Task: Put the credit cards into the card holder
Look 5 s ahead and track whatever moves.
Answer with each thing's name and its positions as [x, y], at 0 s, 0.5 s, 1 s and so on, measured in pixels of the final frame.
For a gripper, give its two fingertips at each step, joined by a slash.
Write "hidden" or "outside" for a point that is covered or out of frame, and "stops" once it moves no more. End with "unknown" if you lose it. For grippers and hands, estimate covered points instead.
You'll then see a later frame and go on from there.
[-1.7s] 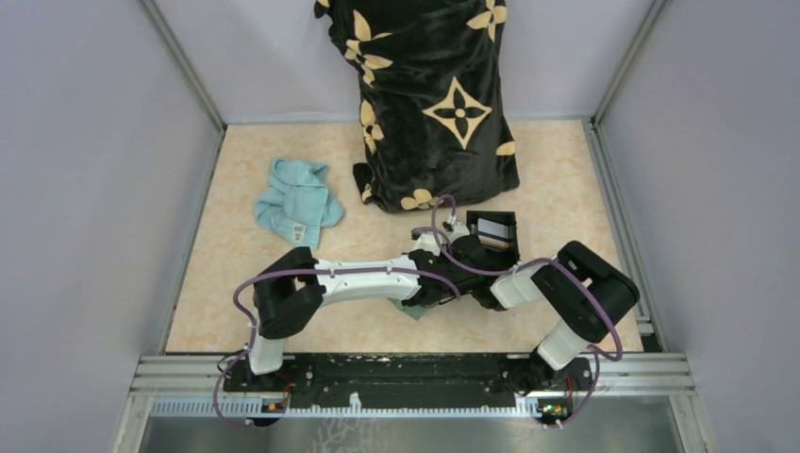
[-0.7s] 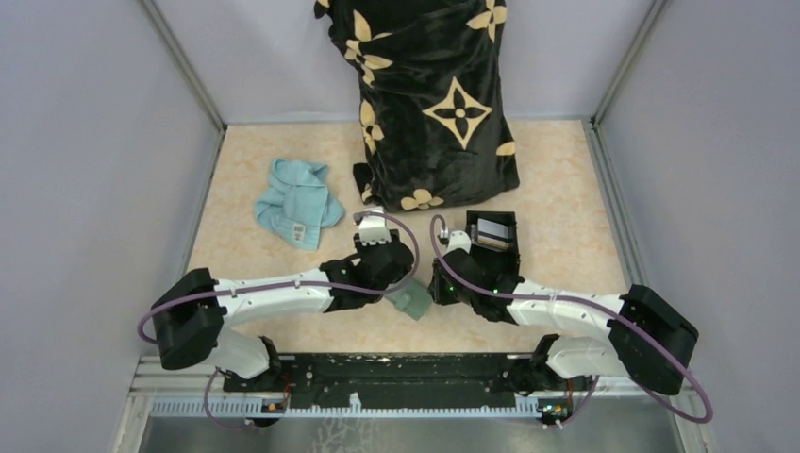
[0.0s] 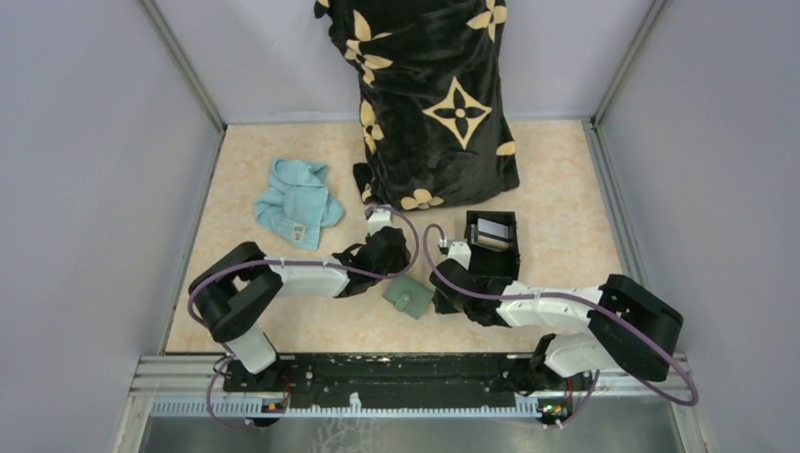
green card holder: [409, 297] [400, 297] [392, 298] [389, 300] [393, 303] [398, 305] [397, 305] [393, 305] stops
robot's left gripper: [396, 253]/[408, 252] [399, 259]/[408, 258] [373, 279]/[382, 276] [362, 295]/[371, 291] [368, 304]/[377, 301] stops
robot's right gripper: [435, 298]/[436, 298] [431, 287]/[432, 287] [405, 275]/[405, 275] [378, 254]/[380, 254] [410, 252]/[417, 251] [436, 302]/[438, 301] [419, 305]/[420, 305] [409, 298]/[409, 298] [405, 294]/[414, 292] [404, 296]/[419, 296] [395, 297]/[407, 298]

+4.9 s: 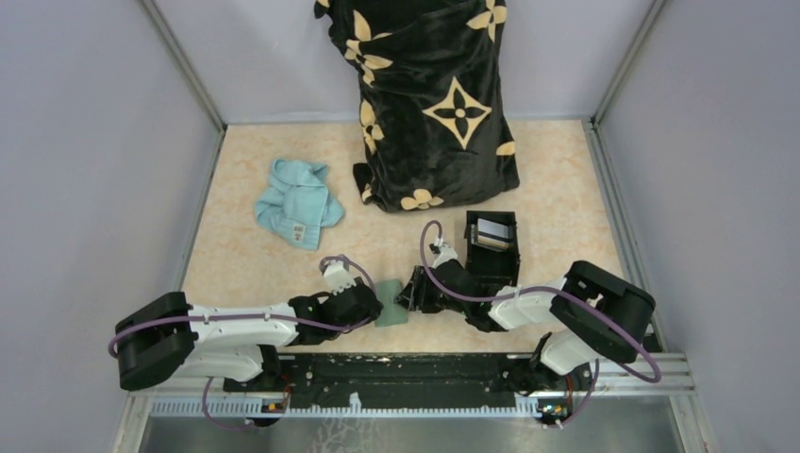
robot's right gripper: [396, 297]/[409, 298] [395, 296]/[406, 297] [391, 292]/[403, 292] [388, 288]/[401, 287] stops

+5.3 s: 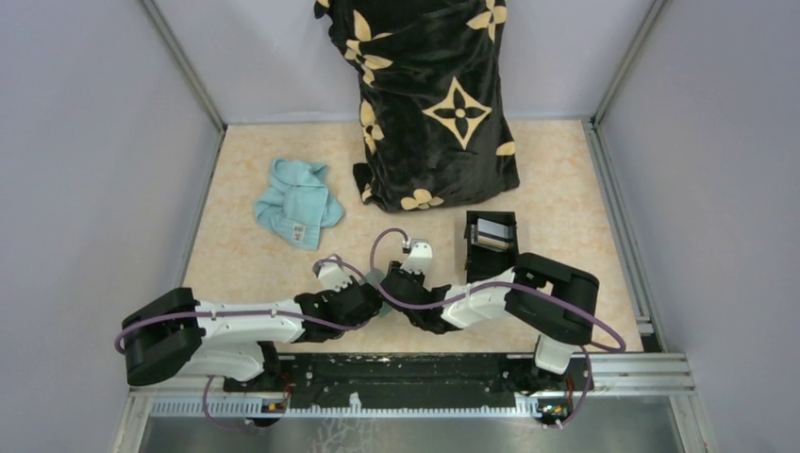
robot's right gripper: [387, 286]/[397, 286] [387, 286]/[398, 286] [391, 290]/[403, 289] [409, 302]/[427, 299] [409, 291]/[426, 289] [394, 288]/[409, 285] [390, 283]/[402, 281] [391, 282]/[400, 280] stops

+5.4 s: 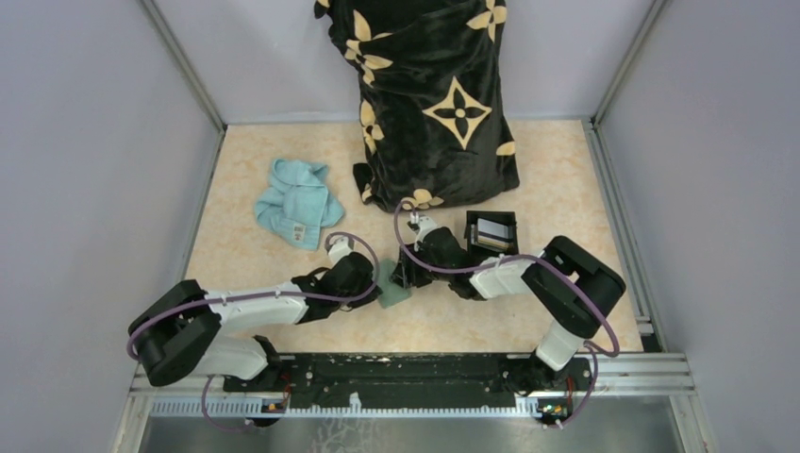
robot's right gripper: [391, 280]/[402, 276] [396, 283]/[410, 280] [398, 277]/[412, 276] [401, 272]/[415, 271] [396, 269]/[408, 268] [391, 269]/[404, 268] [405, 263]/[420, 263] [405, 268]/[419, 267] [398, 271]/[412, 271] [399, 272]/[412, 271] [406, 276]/[421, 272]

